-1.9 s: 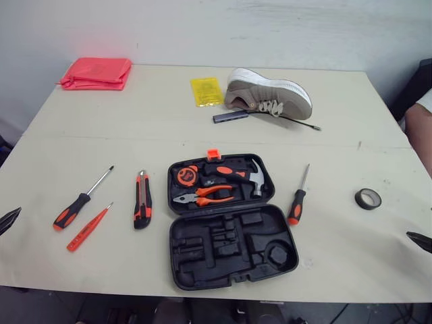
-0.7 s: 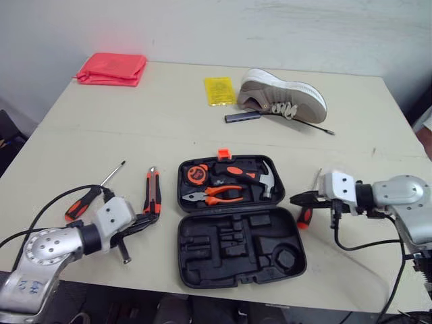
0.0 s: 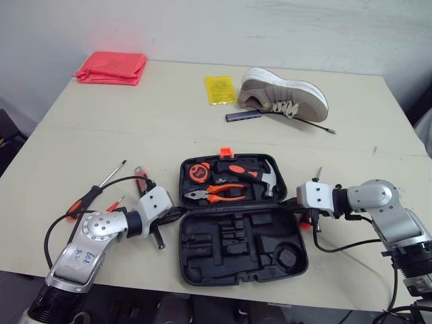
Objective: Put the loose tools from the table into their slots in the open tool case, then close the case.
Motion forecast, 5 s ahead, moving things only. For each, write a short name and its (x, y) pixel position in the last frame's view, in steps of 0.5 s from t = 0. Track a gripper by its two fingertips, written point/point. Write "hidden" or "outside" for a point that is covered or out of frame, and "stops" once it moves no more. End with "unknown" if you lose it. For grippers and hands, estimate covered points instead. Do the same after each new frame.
black tool case: (240, 221) (237, 222) (236, 222) (234, 218) stops
black and orange Phillips screwdriver: (93, 193) (95, 192) (92, 193) (92, 194) (93, 194) (86, 197) (88, 196) (92, 186) (170, 197) (211, 213) (218, 212)
orange voltage tester pen: (101, 220) (103, 219) (101, 220) (100, 221) (100, 221) (93, 225) (96, 224) stops
black and orange utility knife: (148, 193) (144, 195) (142, 198) (142, 198) (143, 198) (136, 200) (139, 200) stops
left gripper: (186, 209)/(187, 211) (191, 206)/(192, 209) (191, 202)/(192, 206) (168, 193)/(170, 196) outside (23, 198)/(53, 214) (61, 200)/(82, 215) (74, 197)/(87, 206) (149, 194)/(153, 208) (193, 207)/(195, 218) (205, 207)/(205, 216)
right gripper: (278, 203)/(278, 206) (281, 213)/(281, 216) (281, 215)/(281, 218) (294, 200)/(294, 204) (404, 209)/(384, 231) (388, 180)/(362, 207) (306, 178)/(296, 221) (307, 179)/(295, 220) (325, 176)/(313, 212) stops

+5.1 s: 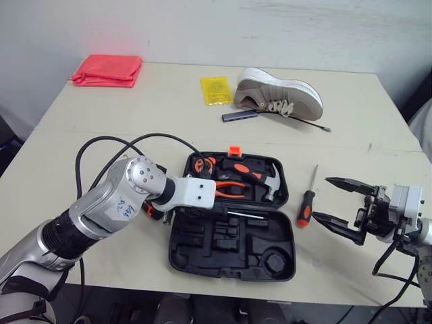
left gripper: (206, 206)/(206, 215) (208, 207)/(208, 217) (207, 211)/(206, 221) (205, 209)/(205, 218) (225, 206)/(225, 222) (225, 206)/(226, 209) (230, 207)/(230, 210) (219, 203)/(222, 210) (134, 165)/(151, 192) (56, 177)/(86, 198) (123, 163)/(146, 195)
right gripper: (325, 178)/(312, 214) (325, 177)/(311, 213) (325, 176)/(311, 211) (325, 180)/(312, 215) (324, 179)/(310, 213) (325, 180)/(311, 214) (326, 178)/(311, 212) (341, 183)/(323, 213) (413, 211)/(383, 230) (405, 218)/(387, 239) (348, 197)/(323, 212)

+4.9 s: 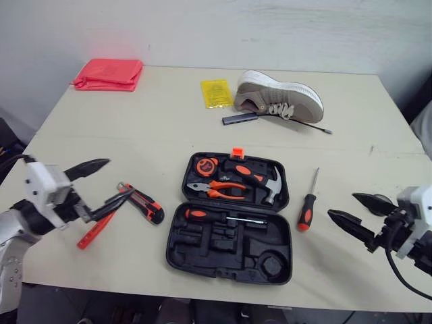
black and orange flathead screwdriver: (308, 202) (306, 200) (308, 199) (283, 172) (257, 204) (245, 229) stops
left gripper: (111, 160)/(135, 190) (173, 176)/(188, 214) (191, 182)/(203, 225) (189, 188)/(200, 234) (179, 206)/(187, 253) (172, 216)/(179, 263) (171, 216)/(179, 263) (171, 215)/(177, 263) (168, 212)/(175, 258) (169, 210)/(176, 255) (166, 208)/(174, 252)
right gripper: (352, 194)/(328, 211) (329, 206)/(302, 213) (317, 205)/(300, 212) (298, 180)/(287, 190) (276, 204)/(271, 217) (264, 223)/(261, 238) (261, 222)/(259, 237) (263, 219)/(260, 249) (255, 215)/(255, 224) (244, 222)/(244, 225) (239, 225)/(239, 228)

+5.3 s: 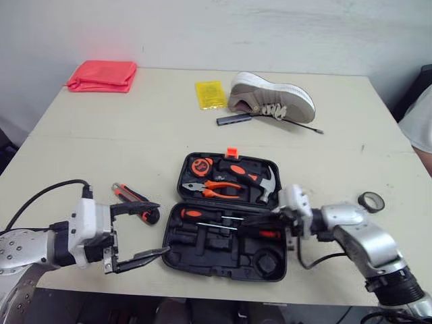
orange voltage tester pen: (94, 227) (94, 228) (89, 231) (88, 232) (91, 227) (97, 216) (180, 224) (199, 231) stops
left gripper: (161, 205)/(170, 248) (30, 221)/(49, 241) (27, 218)/(54, 237) (54, 224)/(82, 241) (73, 230)/(94, 242) (86, 221)/(95, 228) (166, 220)/(165, 232) (186, 225)/(185, 236) (188, 225)/(186, 237) (190, 226)/(189, 236) (196, 226)/(196, 229)
right gripper: (241, 221)/(241, 224) (374, 200)/(355, 220) (366, 187)/(348, 218) (314, 196)/(306, 240) (285, 210)/(284, 262) (296, 209)/(295, 258) (309, 211)/(309, 256) (310, 213)/(308, 256) (308, 213)/(307, 256) (307, 211)/(304, 254) (300, 205)/(297, 247)

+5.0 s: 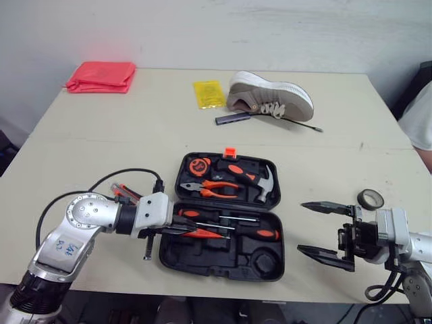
black tool case: (225, 217) (223, 218) (223, 218) (221, 217) (222, 217) (223, 217) (225, 217) (220, 218) (214, 219) (219, 221) (215, 219)
black and orange Phillips screwdriver: (215, 216) (214, 217) (213, 216) (211, 216) (213, 217) (213, 216) (215, 216) (211, 217) (205, 219) (209, 220) (206, 219)
black and orange flathead screwdriver: (240, 229) (240, 229) (239, 229) (237, 229) (238, 229) (239, 229) (241, 229) (236, 230) (231, 231) (236, 234) (233, 232)
orange voltage tester pen: (199, 233) (198, 234) (197, 234) (196, 234) (197, 234) (198, 233) (200, 233) (195, 235) (190, 237) (194, 240) (191, 238)
black and orange utility knife: (135, 204) (134, 205) (133, 205) (131, 205) (133, 205) (134, 204) (135, 204) (126, 206) (99, 205) (184, 231) (200, 265)
left gripper: (196, 226)/(196, 229) (203, 229)/(203, 232) (145, 230)/(156, 236) (1, 231)/(39, 245) (50, 204)/(88, 202) (101, 208)/(130, 202) (125, 195)/(152, 198) (120, 203)/(145, 203) (86, 214)/(109, 213) (172, 221)/(173, 249) (188, 252)/(185, 275)
right gripper: (300, 205)/(297, 247) (298, 200)/(294, 241) (331, 205)/(320, 243) (410, 226)/(385, 253) (342, 197)/(329, 227) (323, 191)/(314, 222) (309, 187)/(302, 223) (307, 186)/(299, 222) (307, 184)/(300, 220) (305, 197)/(302, 238) (295, 221)/(300, 271)

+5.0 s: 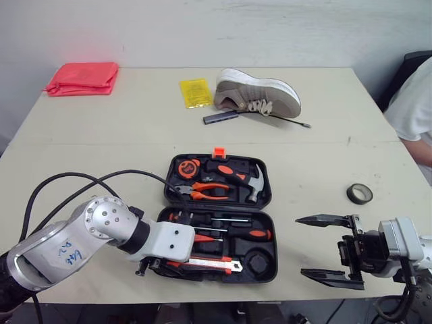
black and orange utility knife: (200, 265) (205, 261) (208, 261) (209, 261) (208, 262) (205, 263) stops
left gripper: (188, 252)/(185, 275) (194, 250)/(190, 271) (200, 251)/(199, 261) (209, 254)/(209, 257) (214, 256)/(214, 260) (210, 257)/(210, 261) (205, 257)/(205, 261) (208, 264)/(207, 268) (198, 252)/(201, 258) (177, 223)/(184, 234) (79, 200)/(105, 220)
right gripper: (295, 221)/(300, 271) (295, 215)/(298, 264) (297, 212)/(298, 259) (298, 211)/(298, 256) (300, 213)/(299, 256) (302, 212)/(300, 255) (299, 206)/(295, 248) (293, 200)/(289, 242) (324, 203)/(315, 241) (377, 213)/(360, 244) outside

